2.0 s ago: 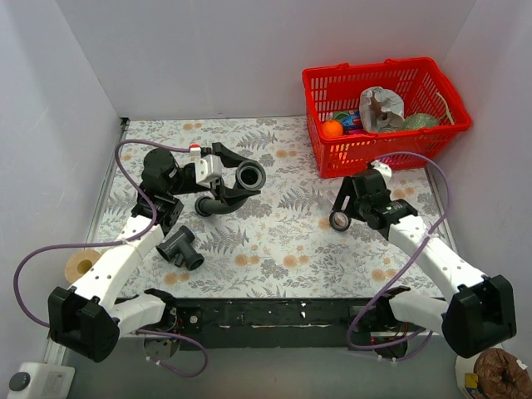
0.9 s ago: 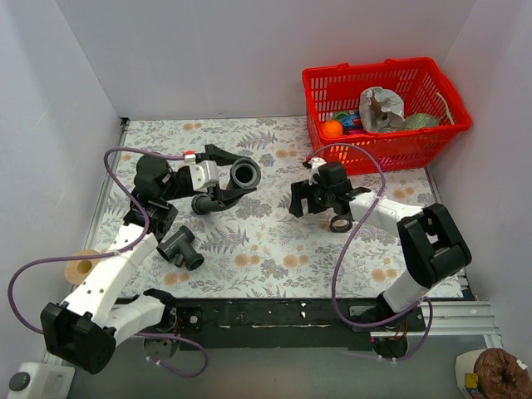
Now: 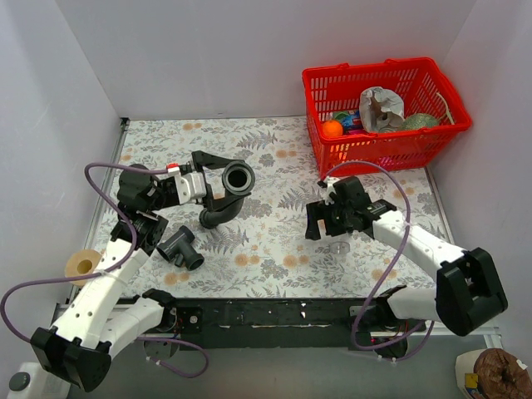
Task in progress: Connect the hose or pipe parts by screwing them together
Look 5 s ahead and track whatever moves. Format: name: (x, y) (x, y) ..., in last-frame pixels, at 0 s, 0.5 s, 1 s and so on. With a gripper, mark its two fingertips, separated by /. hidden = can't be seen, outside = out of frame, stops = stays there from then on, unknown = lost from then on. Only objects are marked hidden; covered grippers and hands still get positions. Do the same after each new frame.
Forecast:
dark grey corrugated hose: (230, 197) (229, 202) (227, 206) (225, 209) (224, 211) (224, 212) (230, 214) (244, 212) (246, 186) (257, 192) (266, 202)
clear elbow fitting with dark ring: (339, 239) (340, 238) (340, 238) (340, 238) (340, 238) hidden hidden (281, 97) (285, 90) (283, 91) (271, 110)
robot's left gripper: (244, 164)/(250, 188) (243, 169)/(249, 194) (242, 176)/(247, 202) (242, 178)/(246, 204) (241, 182)/(245, 208) (242, 184)/(245, 209) (240, 180)/(245, 206) (251, 169)/(253, 191) (252, 127)/(251, 146) (267, 153)/(266, 174) (276, 163)/(277, 187)
robot's right gripper: (306, 235)/(330, 229) (323, 209)/(353, 212) (329, 225)/(359, 229) (332, 228)/(360, 234) (328, 231)/(354, 236) (329, 232)/(346, 236) (321, 222)/(338, 226) (285, 116)/(304, 105) (260, 114)/(275, 89) (267, 106)/(282, 77) (256, 132)/(263, 107)

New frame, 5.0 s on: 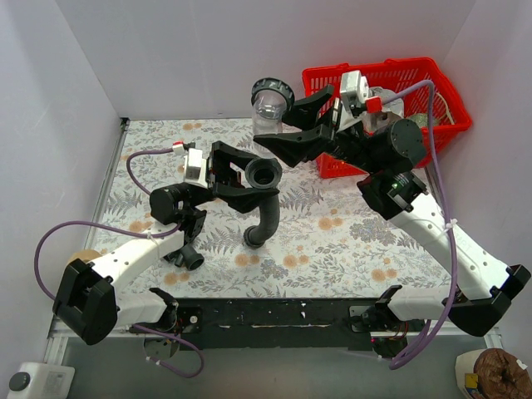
dark grey corrugated hose: (266, 202) (267, 201) (266, 202) (267, 202) (266, 202) (266, 203) (267, 203) (266, 202) (259, 196) (254, 203) (257, 207)
clear elbow fitting with dark ring: (270, 112) (259, 139) (260, 140) (268, 142) (268, 143) (270, 143) (272, 144) (275, 145) (273, 135) (291, 124) (289, 132)
robot's left gripper: (276, 163)/(277, 186) (276, 159)/(278, 182) (276, 158)/(279, 180) (277, 158)/(280, 181) (277, 158)/(281, 180) (278, 159)/(282, 180) (278, 159)/(283, 181) (278, 160)/(282, 182) (270, 150)/(279, 171) (261, 167)/(267, 192) (266, 174)/(270, 198)
robot's right gripper: (255, 135)/(262, 110) (249, 158)/(252, 134) (249, 160)/(252, 136) (256, 159)/(260, 138) (255, 160)/(261, 139) (257, 159)/(263, 140) (256, 159)/(263, 141) (261, 162)/(267, 142) (250, 156)/(260, 137) (274, 142)/(288, 118) (273, 152)/(286, 128)

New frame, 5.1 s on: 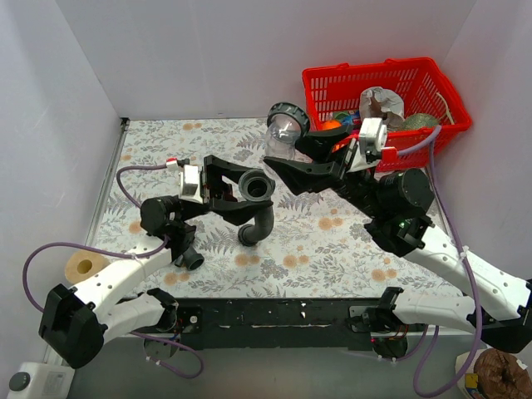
dark grey corrugated hose: (258, 206) (258, 217) (258, 216) (258, 216) (258, 214) (259, 211) (259, 202) (258, 194) (244, 185) (242, 192) (241, 189)
clear elbow fitting with dark ring: (283, 136) (253, 155) (256, 157) (255, 156) (257, 152) (260, 147) (267, 140) (269, 136) (246, 143) (259, 156) (276, 160)
robot's left gripper: (268, 174)/(271, 198) (268, 174)/(270, 196) (267, 174)/(270, 197) (267, 174)/(270, 196) (266, 169)/(270, 192) (265, 162)/(272, 182) (266, 152)/(276, 171) (257, 135)/(271, 151) (244, 127)/(260, 141) (256, 146)/(269, 164) (259, 154)/(272, 174)
robot's right gripper: (266, 156)/(278, 133) (241, 173)/(248, 151) (244, 175)/(249, 153) (243, 174)/(248, 153) (244, 171)/(250, 150) (245, 163)/(253, 145) (249, 153)/(262, 137) (250, 151)/(269, 139) (245, 168)/(251, 164) (261, 178)/(267, 173) (279, 173)/(285, 168)

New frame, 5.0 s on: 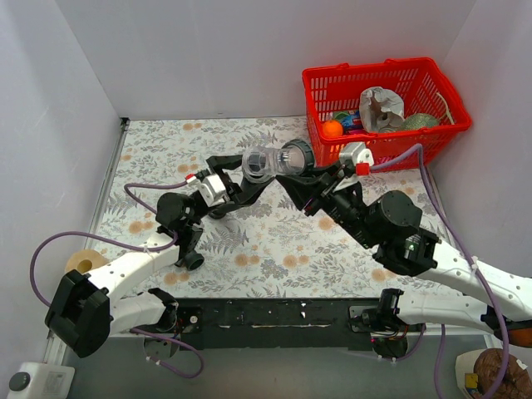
dark grey corrugated hose: (241, 189) (243, 194) (244, 194) (245, 191) (247, 194) (246, 204) (244, 203) (241, 206) (238, 209) (227, 220) (221, 226)
clear elbow fitting with dark ring: (277, 160) (276, 168) (284, 172) (300, 175) (317, 204) (312, 223) (307, 221) (307, 220) (307, 219) (307, 219) hidden
robot's left gripper: (260, 154)/(272, 174) (266, 165)/(276, 186) (268, 165)/(277, 186) (268, 161)/(278, 182) (271, 172)/(278, 193) (270, 187)/(275, 210) (269, 194)/(274, 216) (265, 193)/(271, 215) (262, 194)/(268, 216) (253, 202)/(258, 226) (249, 208)/(254, 232)
robot's right gripper: (278, 173)/(283, 168) (278, 175)/(284, 169) (279, 187)/(284, 181) (298, 176)/(305, 171) (318, 213)/(325, 212) (317, 235)/(323, 235) (306, 224)/(330, 226) (295, 208)/(323, 217) (300, 216)/(321, 231) (298, 207)/(314, 223) (300, 223)/(312, 234)

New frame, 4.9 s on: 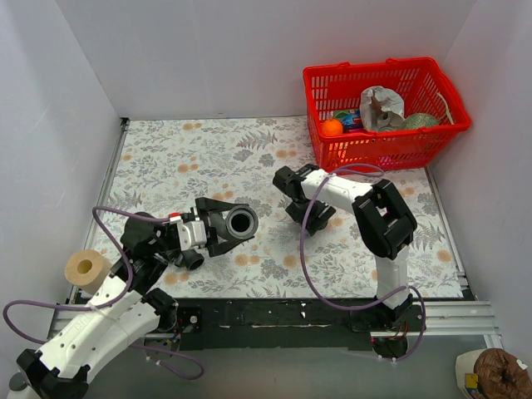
dark grey corrugated hose: (221, 226) (222, 225) (223, 224) (239, 222) (243, 222) stops
clear elbow fitting with dark ring: hidden hidden (318, 121) (265, 149) (250, 166) (241, 175) stops
robot's left gripper: (249, 207)/(254, 232) (250, 207)/(255, 231) (246, 197)/(253, 222) (257, 186)/(263, 209) (254, 182)/(257, 206) (255, 188)/(258, 213) stops
robot's right gripper: (299, 221)/(314, 235) (304, 229)/(319, 236) (287, 145)/(306, 140) (246, 175)/(255, 151) (237, 192)/(240, 165) (228, 196)/(228, 169) (227, 199)/(227, 173) (231, 201)/(231, 175) (227, 199)/(227, 173) stops

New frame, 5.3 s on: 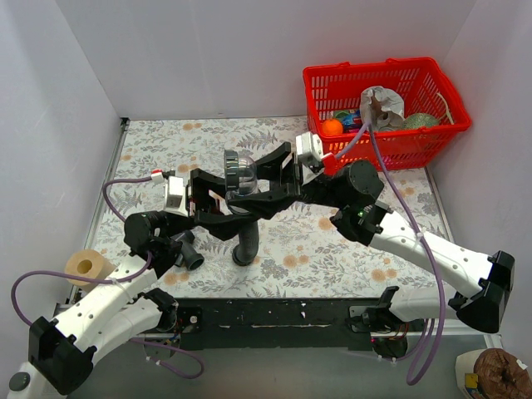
dark grey corrugated hose: (246, 224) (246, 223) (247, 221) (246, 214) (246, 208) (242, 199) (234, 186) (229, 182) (240, 201) (253, 222) (259, 234)
clear elbow fitting with dark ring: (241, 177) (244, 173) (244, 168) (244, 157) (242, 147) (241, 142) (240, 143) (245, 136) (249, 132) (253, 128) (255, 126)
robot's left gripper: (255, 188)/(258, 211) (256, 186)/(259, 209) (253, 178)/(259, 200) (252, 168)/(261, 189) (251, 163)/(261, 183) (247, 157)/(259, 176) (224, 134)/(241, 148) (218, 132)/(235, 144) (162, 105)/(188, 111) (264, 162)/(276, 178) (309, 184)/(314, 207)
robot's right gripper: (228, 198)/(229, 172) (232, 195)/(235, 170) (228, 188)/(235, 164) (227, 177)/(241, 155) (225, 168)/(245, 151) (223, 161)/(246, 148) (208, 169)/(244, 149) (239, 177)/(271, 160) (256, 177)/(282, 167) (301, 166)/(332, 162) (330, 174)/(363, 174)

